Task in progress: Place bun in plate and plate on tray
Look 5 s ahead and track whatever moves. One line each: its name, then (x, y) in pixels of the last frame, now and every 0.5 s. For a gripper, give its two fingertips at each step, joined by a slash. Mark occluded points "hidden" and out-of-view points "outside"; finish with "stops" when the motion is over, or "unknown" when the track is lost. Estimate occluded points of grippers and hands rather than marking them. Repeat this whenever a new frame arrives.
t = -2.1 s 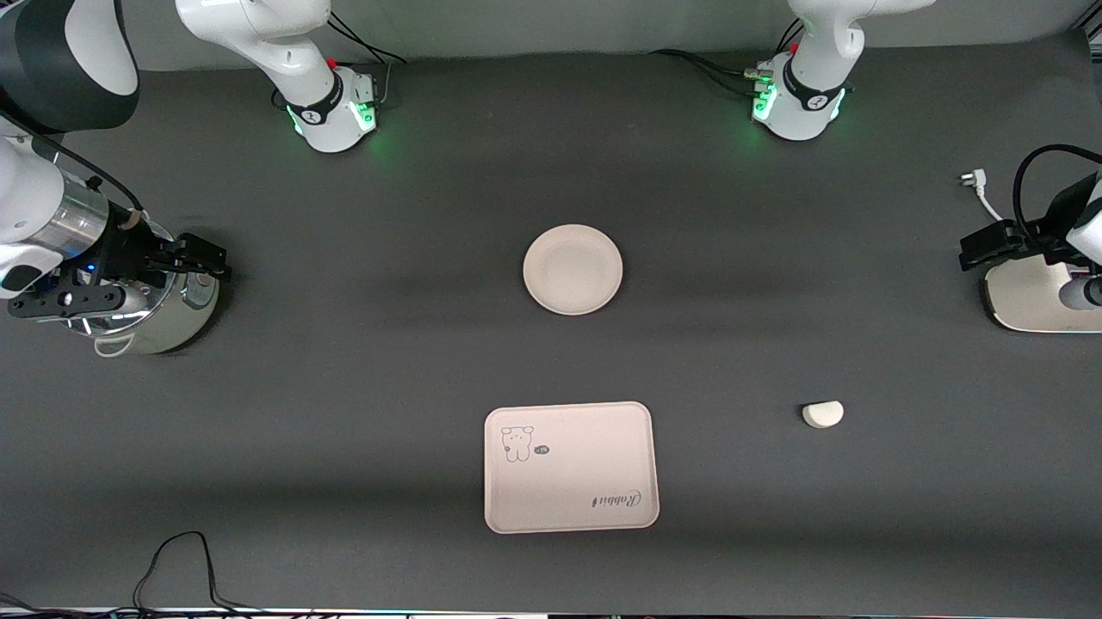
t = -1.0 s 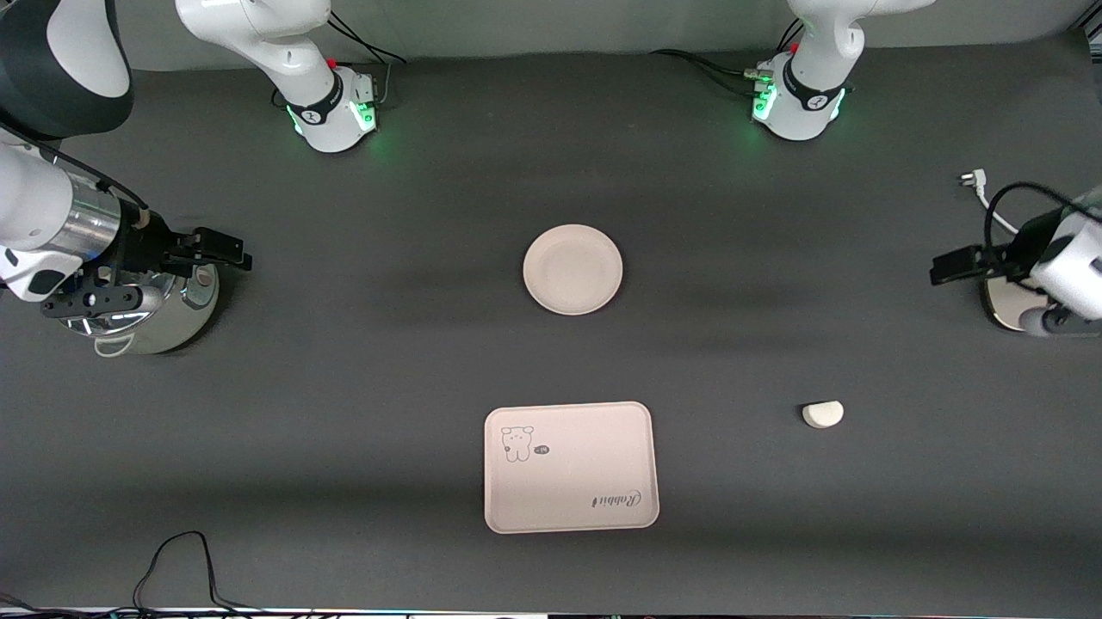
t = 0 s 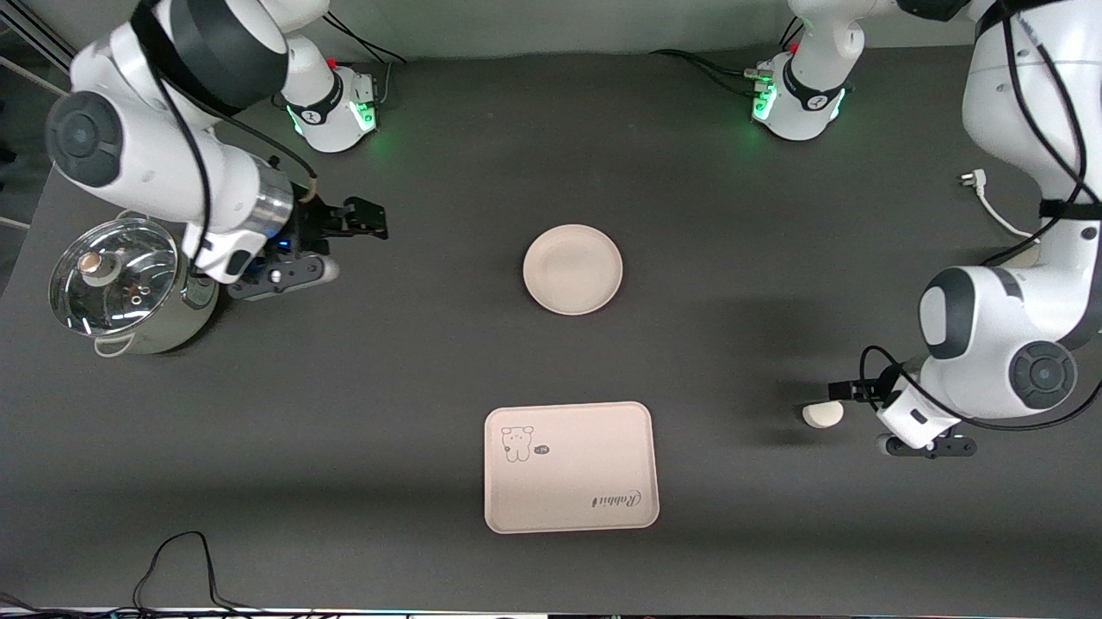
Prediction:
white bun: (823, 414) (823, 414) (823, 414) (830, 412) (837, 409) (854, 386) (899, 306) hidden hidden hidden hidden
robot's left gripper: (835, 394)/(885, 394) (811, 413)/(858, 414) (796, 413)/(842, 414) (800, 413)/(840, 413) (815, 417)/(826, 417) (845, 387)/(853, 387) (897, 280)/(905, 280) (777, 260)/(785, 259) (622, 264)/(629, 263) (582, 267)/(588, 266) (576, 262)/(582, 260)
robot's right gripper: (334, 248)/(388, 233) (404, 260)/(456, 241) (443, 278)/(491, 261) (441, 282)/(490, 266) (441, 283)/(489, 267) (443, 291)/(492, 275) (465, 288)/(513, 274) (474, 296)/(520, 288) (489, 295)/(533, 286) (491, 299)/(533, 290) (504, 296)/(545, 287)

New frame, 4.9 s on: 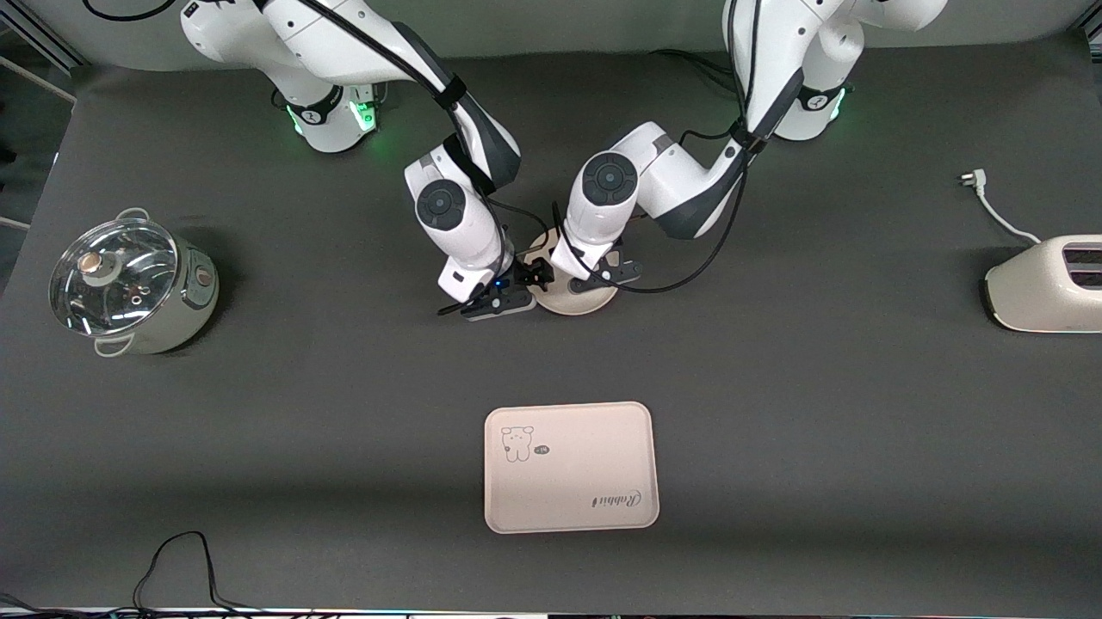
white bun: hidden hidden hidden (598, 260) (600, 262) (605, 266) (611, 289) (608, 349) (606, 402) (605, 447) (606, 454)
round beige plate: (572, 270) (572, 270) (572, 270) (573, 270) (576, 271) (581, 274) (585, 297) (577, 354) (577, 406) (577, 450) (577, 456)
robot's left gripper: (577, 262)/(582, 260) (565, 263)/(595, 254) (560, 265)/(603, 252) (579, 272)/(623, 258) (697, 313)/(749, 300) (823, 322)/(881, 315) (895, 299)/(955, 294) (887, 275)/(951, 273) (893, 267)/(960, 266) stops
robot's right gripper: (502, 297)/(543, 288) (503, 295)/(544, 287) (501, 295)/(542, 286) (508, 292)/(547, 282) (525, 287)/(541, 283) (534, 285)/(538, 284) (540, 299)/(543, 298) (518, 363)/(522, 363) (531, 431)/(534, 431) (508, 455)/(529, 451) (456, 428)/(502, 415)

